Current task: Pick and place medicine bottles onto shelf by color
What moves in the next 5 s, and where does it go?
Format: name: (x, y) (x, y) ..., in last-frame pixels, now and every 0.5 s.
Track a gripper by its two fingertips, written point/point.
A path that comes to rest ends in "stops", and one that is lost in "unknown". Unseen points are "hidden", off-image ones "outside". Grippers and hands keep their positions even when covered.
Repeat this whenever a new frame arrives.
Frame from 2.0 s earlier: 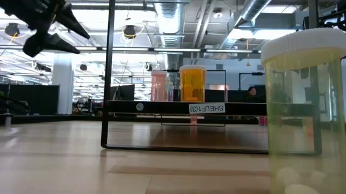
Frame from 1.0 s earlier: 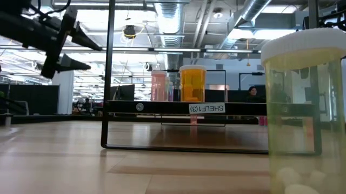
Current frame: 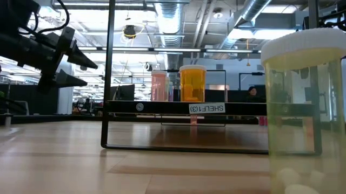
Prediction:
robot's left gripper: (88, 83)/(97, 69) (86, 93)/(96, 72) (86, 92)/(95, 75) stops
robot's right gripper: (267, 55)/(269, 66) (267, 55)/(269, 66) (267, 56)/(269, 66) (267, 56)/(269, 66) (267, 51)/(269, 62) (264, 40)/(269, 51) (245, 52)/(256, 61) (230, 63)/(244, 70) (214, 72)/(228, 76) (204, 85)/(218, 88) (197, 98)/(212, 100)

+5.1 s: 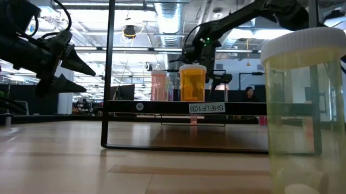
small pink bottle: (194, 116) (194, 116) (194, 116) (194, 116) (194, 116) (194, 116) (193, 116) (191, 115) hidden (202, 82) (216, 55)
robot's right gripper: (196, 99)/(211, 102) (191, 100)/(205, 103) (188, 103)/(202, 107) (193, 103)/(207, 106) (191, 104)/(204, 107) (189, 112)/(202, 115) (186, 113)/(199, 116) (186, 113)/(193, 115) (186, 104)/(193, 106) (197, 84)/(203, 86) (214, 50)/(221, 52)

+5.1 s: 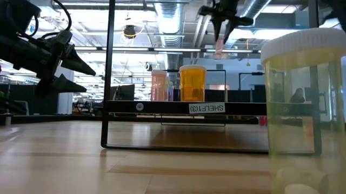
small pink bottle: (219, 48) (245, 49) (224, 77) (204, 97) (205, 100) (208, 100) (207, 100) stops
robot's right gripper: (218, 45)/(225, 46) (243, 47)/(252, 48) (215, 76)/(225, 78) (198, 94)/(207, 96) (198, 98)/(208, 100) (203, 98)/(213, 99) (206, 98)/(217, 99) (201, 98)/(212, 99) (198, 98)/(213, 99) (207, 70)/(224, 73) (247, 71)/(265, 72)

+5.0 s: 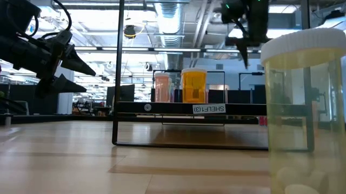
small blue bottle with red pills: (265, 115) (265, 115) (265, 115) (265, 115) (265, 115) (265, 115) (261, 103) (262, 85) (242, 89) (223, 92) (218, 97)
robot's right gripper: (247, 71)/(265, 72) (259, 98)/(277, 98) (259, 110)/(276, 109) (261, 117)/(278, 118) (262, 117)/(275, 118) (262, 117)/(272, 118) (260, 103)/(270, 103) (260, 83)/(270, 84) (243, 84)/(253, 84) (220, 90)/(230, 91) (214, 97)/(223, 97)

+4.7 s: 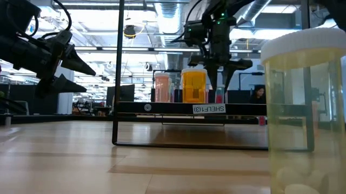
robot's right gripper: (217, 94)/(226, 95) (214, 97)/(223, 97) (217, 97)/(226, 97) (216, 97)/(225, 97) (214, 96)/(226, 97) (215, 91)/(229, 92) (232, 64)/(243, 65) (259, 83)/(270, 82) (257, 98)/(268, 98) (253, 98)/(274, 98) (256, 104)/(277, 103)

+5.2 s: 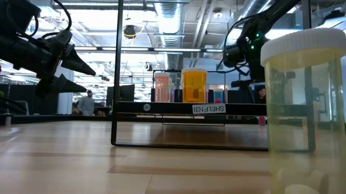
small blue bottle with red pills: (262, 115) (262, 115) (262, 115) (262, 115) (260, 112) (257, 108) (265, 91) (273, 79) (260, 76) (242, 76) (217, 85)
robot's right gripper: (257, 110)/(278, 108) (256, 117)/(277, 115) (255, 115)/(274, 114) (258, 115)/(270, 114) (259, 116)/(268, 115) (256, 108)/(264, 107) (265, 88)/(274, 87) (269, 76)/(279, 75) (268, 68)/(280, 68) (245, 71)/(256, 70) (216, 80)/(226, 79)

